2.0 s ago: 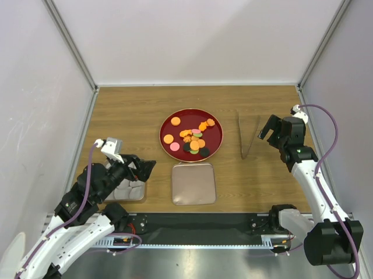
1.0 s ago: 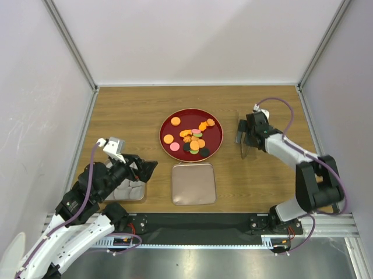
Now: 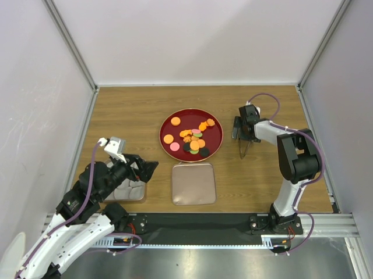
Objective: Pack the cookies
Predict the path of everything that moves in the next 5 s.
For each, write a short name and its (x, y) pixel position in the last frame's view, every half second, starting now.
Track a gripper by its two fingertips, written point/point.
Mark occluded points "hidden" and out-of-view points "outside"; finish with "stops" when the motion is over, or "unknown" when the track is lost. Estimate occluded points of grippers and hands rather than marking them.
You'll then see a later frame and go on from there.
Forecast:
metal tongs: (245, 135) (246, 128) (237, 128) (223, 138) (209, 150) (207, 154) (206, 156) (206, 158) (204, 154) (168, 149) (139, 168)
round orange cookie: (195, 145) (195, 145) (195, 145) (195, 145) (195, 145) (195, 145) (195, 145) (195, 145) (192, 141) (151, 137) (121, 162)
robot's left gripper: (139, 156)/(157, 161) (140, 156)/(158, 161) (139, 155)/(157, 161) (139, 155)/(157, 161) (139, 155)/(157, 161) (139, 155)/(157, 161) (139, 155)/(157, 161) (139, 155)/(157, 161) (135, 153)/(154, 158) (110, 131)/(132, 130) (82, 146)/(106, 136)
robot's right gripper: (237, 137)/(252, 139) (240, 136)/(251, 138) (234, 130)/(243, 130) (211, 144)/(220, 142) (204, 154)/(213, 151) (204, 158)/(213, 155) (204, 160)/(212, 157) (203, 161)/(210, 158) (202, 158)/(209, 156) (171, 151)/(176, 148) (137, 176)/(141, 171)

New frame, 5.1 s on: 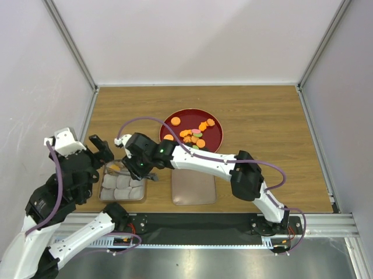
metal tongs: (133, 173) (129, 173) (127, 173) (127, 174) (133, 169) (145, 161) (179, 150) (184, 151) (185, 155) (186, 156) (185, 153)
robot's left gripper: (81, 151)/(105, 141) (84, 163)/(108, 153) (86, 162)/(109, 153) (87, 161)/(110, 153) (88, 162)/(111, 153) (93, 160)/(115, 152) (101, 159)/(122, 153) stops
robot's right gripper: (134, 177)/(138, 172) (129, 178)/(133, 173) (127, 176)/(133, 170) (127, 177)/(133, 169) (128, 175)/(134, 167) (143, 166)/(150, 159) (180, 155)/(188, 150) (182, 156)/(190, 151) (182, 161)/(190, 156) (185, 161)/(190, 158) (186, 156)/(191, 153)

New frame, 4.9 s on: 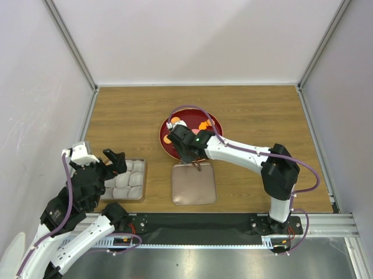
metal tongs: (186, 155) (184, 148) (149, 157) (141, 168) (140, 170) (140, 171) (144, 167) (179, 156) (194, 156) stops
round pink cookie: hidden hidden (132, 144) (125, 159) (125, 162) hidden (128, 166) stops
robot's right gripper: (186, 158)/(191, 155) (182, 152)/(188, 149) (149, 159)/(154, 155) (139, 174)/(143, 170) (140, 176)/(145, 170) (139, 177)/(145, 170) (142, 173)/(148, 165) (177, 157)/(185, 151) (192, 159)/(200, 154) (195, 160)/(203, 155) (194, 162)/(203, 156)

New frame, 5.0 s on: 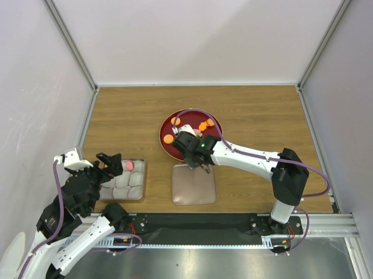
metal tongs: (196, 157) (196, 158) (195, 152) (165, 161) (155, 171) (152, 172) (152, 172) (154, 170) (174, 161) (203, 155) (208, 152)
round black cookie: hidden hidden hidden (147, 149) (138, 162) hidden hidden hidden (139, 167) stops
robot's right gripper: (194, 162)/(203, 156) (196, 161)/(202, 157) (192, 155)/(198, 152) (165, 165)/(170, 159) (155, 176)/(160, 170) (153, 176)/(158, 170) (152, 177)/(159, 169) (151, 175)/(158, 168) (172, 158)/(179, 152) (207, 162)/(215, 157) (209, 156)/(218, 152)

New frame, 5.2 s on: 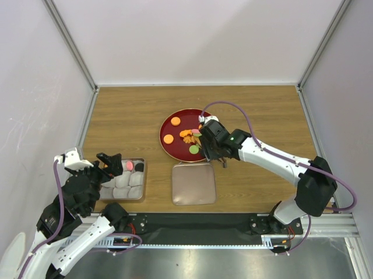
metal tongs: (211, 151) (212, 152) (212, 153) (214, 152) (201, 147) (167, 152) (150, 157) (142, 162) (136, 168) (130, 173) (128, 179)
round orange cookie: (200, 143) (201, 143) (201, 142) (204, 142) (188, 136) (151, 143) (133, 150) hidden hidden hidden hidden
robot's left gripper: (98, 160)/(119, 153) (98, 160)/(119, 153) (98, 160)/(119, 153) (98, 160)/(119, 153) (98, 160)/(119, 153) (100, 160)/(121, 153) (98, 159)/(120, 152) (82, 152)/(104, 140) (96, 167)/(117, 155) (94, 175)/(115, 162) (94, 176)/(114, 163)
robot's right gripper: (209, 155)/(218, 152) (208, 156)/(217, 153) (210, 157)/(218, 154) (213, 154)/(220, 152) (207, 151)/(213, 149) (164, 155)/(169, 151) (150, 161)/(156, 156) (135, 160)/(140, 155) (135, 173)/(140, 167) (128, 178)/(132, 172) (127, 183)/(132, 177)

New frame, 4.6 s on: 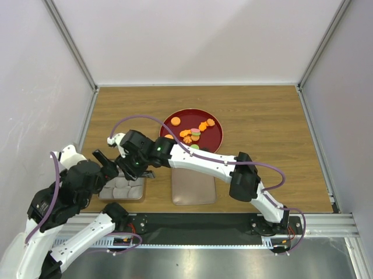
metal tongs: (129, 174) (128, 180) (128, 184) (127, 180) (132, 168) (157, 150) (180, 140) (183, 142) (178, 141) stops
robot's left gripper: (93, 176)/(114, 163) (94, 175)/(115, 162) (95, 174)/(114, 162) (95, 175)/(114, 162) (96, 176)/(115, 163) (100, 178)/(120, 166) (107, 179)/(128, 169) stops
robot's right gripper: (127, 179)/(132, 173) (127, 186)/(132, 180) (127, 188)/(132, 181) (126, 183)/(132, 176) (129, 176)/(135, 169) (155, 141)/(163, 136) (181, 143)/(189, 140) (183, 146)/(191, 142) (178, 145)/(187, 141) stops

